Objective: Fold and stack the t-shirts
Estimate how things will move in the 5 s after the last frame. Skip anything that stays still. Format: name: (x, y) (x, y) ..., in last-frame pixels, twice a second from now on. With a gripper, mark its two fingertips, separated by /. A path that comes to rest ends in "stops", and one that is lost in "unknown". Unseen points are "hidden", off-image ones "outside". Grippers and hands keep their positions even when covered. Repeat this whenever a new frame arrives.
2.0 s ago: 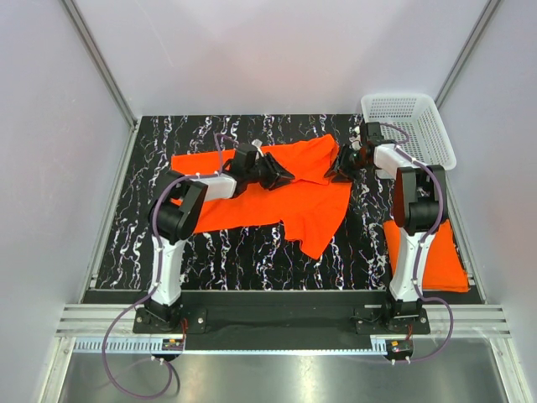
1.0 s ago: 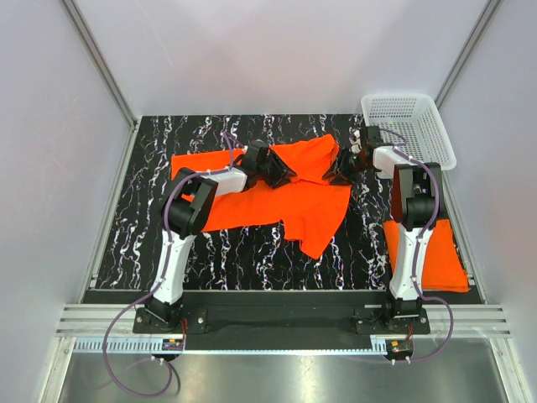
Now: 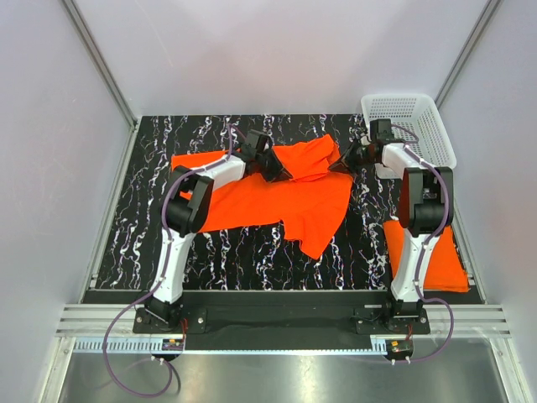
robot's left gripper: (290, 177)/(291, 177) (282, 182)/(288, 177) (242, 160)/(249, 155) (201, 162)/(207, 157) (192, 174)/(197, 168) (189, 172)/(193, 166) (185, 163)/(190, 157) (187, 167)/(191, 160) (182, 166)/(186, 159) (178, 173)/(186, 165) (169, 228)/(179, 218)
robot's right gripper: (330, 170)/(330, 170) (330, 169)/(330, 169) (336, 171)/(338, 173) (327, 139)/(337, 145) (331, 149)/(336, 150) (335, 147)/(339, 149) (329, 138)/(344, 144) (329, 140)/(335, 142) (333, 138)/(338, 141) (326, 132)/(344, 140) (309, 193)/(333, 198)

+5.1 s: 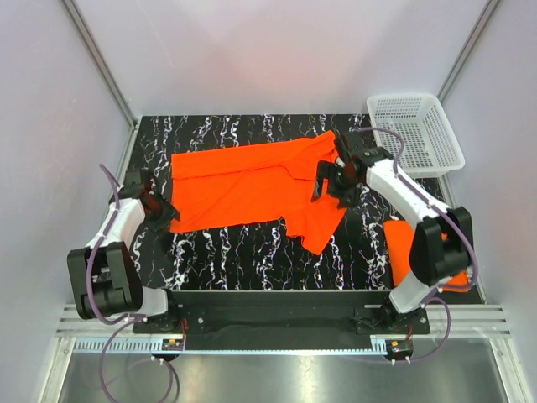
orange t-shirt: (270, 187) (270, 187) (270, 187) (270, 187) (269, 189) (269, 189) (271, 195) (275, 205) (272, 198) (271, 191) (270, 188)
robot's left gripper: (168, 229)/(178, 220) (169, 239)/(177, 230) (171, 234)/(173, 232) (173, 234)/(173, 234) (174, 234)/(174, 234) (174, 234)/(174, 234) (173, 234)/(173, 234) (173, 236)/(173, 236) (175, 218)/(175, 218) (178, 201)/(178, 201) (176, 195)/(176, 195)
robot's right gripper: (313, 201)/(337, 207) (320, 217)/(346, 223) (324, 219)/(348, 228) (335, 227)/(342, 232) (327, 229)/(334, 233) (328, 227)/(333, 231) (340, 238)/(340, 238) (345, 248)/(345, 248) (340, 207)/(340, 207) (337, 184)/(337, 184) (338, 180)/(338, 180)

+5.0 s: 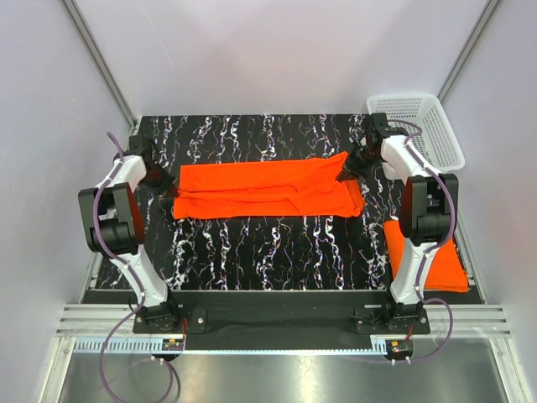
robot's left gripper: (177, 195)/(177, 195) (175, 191)/(175, 191) (176, 192)/(177, 191) (176, 181)/(181, 177) (195, 201)/(199, 198) (196, 204)/(200, 202) (196, 205)/(200, 203) (192, 191)/(198, 187) (192, 195)/(199, 192) (194, 201)/(201, 198) (192, 209)/(199, 206)
robot's right gripper: (338, 180)/(338, 180) (338, 171)/(338, 171) (336, 172)/(336, 172) (330, 159)/(342, 165) (281, 196)/(281, 196) (280, 195)/(280, 195) (275, 186)/(275, 186) (275, 187)/(280, 189) (315, 185)/(321, 188) (340, 202)/(340, 202) (348, 197)/(349, 197)

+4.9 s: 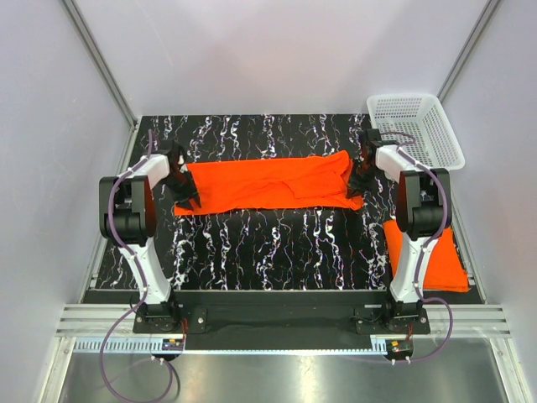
orange t-shirt: (269, 184) (269, 186) (271, 186) (269, 190) (269, 195) (255, 195) (248, 195) (259, 200) (269, 204) (271, 199) (271, 199)
robot's left gripper: (192, 209)/(199, 206) (187, 213)/(195, 210) (191, 205)/(198, 202) (197, 218)/(203, 215) (215, 260)/(222, 256) (254, 254)/(266, 250) (216, 229)/(227, 225) (221, 241)/(231, 237) (262, 254)/(271, 249) (270, 244)/(281, 238) (246, 244)/(258, 239)
robot's right gripper: (348, 197)/(348, 197) (348, 194)/(353, 196) (336, 179)/(345, 183) (320, 183)/(320, 183) (313, 170)/(313, 170) (287, 152)/(289, 153) (285, 154)/(289, 155) (284, 153)/(288, 154) (279, 150)/(283, 151) (275, 145)/(280, 147) (283, 140)/(296, 146)

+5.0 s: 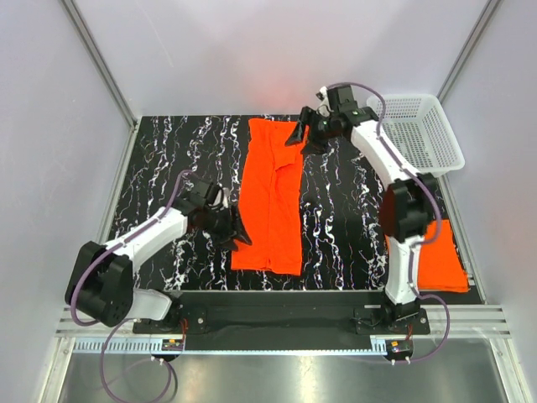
orange t-shirt: (271, 199) (271, 199) (272, 200) (273, 201) (275, 205) (278, 202) (276, 181) (276, 177) stops
robot's left gripper: (239, 248)/(252, 243) (220, 257)/(235, 253) (224, 261)/(237, 256) (231, 268)/(240, 263) (242, 278)/(242, 278) (250, 254)/(250, 254) (249, 193)/(249, 193) (248, 179)/(248, 179) (249, 180)/(251, 179) (236, 182)/(243, 179) (258, 196)/(263, 194)
robot's right gripper: (286, 146)/(300, 153) (303, 258)/(319, 266) (296, 264)/(307, 272) (294, 266)/(298, 269) (308, 276)/(308, 276) (311, 263)/(311, 263) (305, 194)/(305, 194) (302, 180)/(302, 180) (304, 181)/(305, 182) (310, 177)/(321, 184) (295, 195)/(296, 196)

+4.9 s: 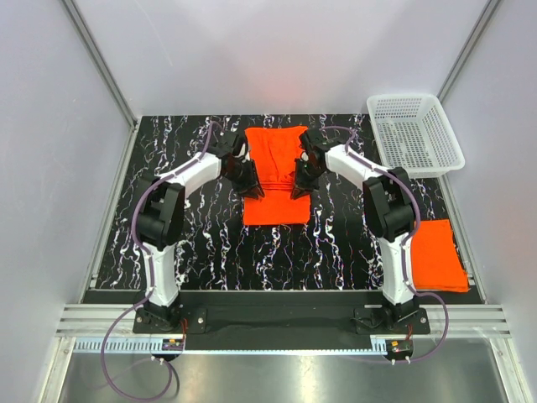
robot's left gripper: (258, 197)/(263, 195) (257, 199)/(262, 197) (259, 189)/(265, 187) (258, 187)/(263, 184) (255, 173)/(260, 171) (257, 209)/(262, 207) (255, 204)/(262, 201) (252, 223)/(258, 220) (254, 218)/(261, 214) (261, 193)/(266, 189) (260, 180)/(264, 176)
robot's right gripper: (293, 197)/(294, 198) (297, 187)/(297, 187) (301, 158)/(304, 159) (301, 181)/(306, 184) (298, 197)/(306, 201) (300, 217)/(302, 218) (302, 216)/(305, 217) (289, 222)/(292, 225) (301, 212)/(304, 215) (289, 183)/(291, 185) (302, 176)/(303, 177)

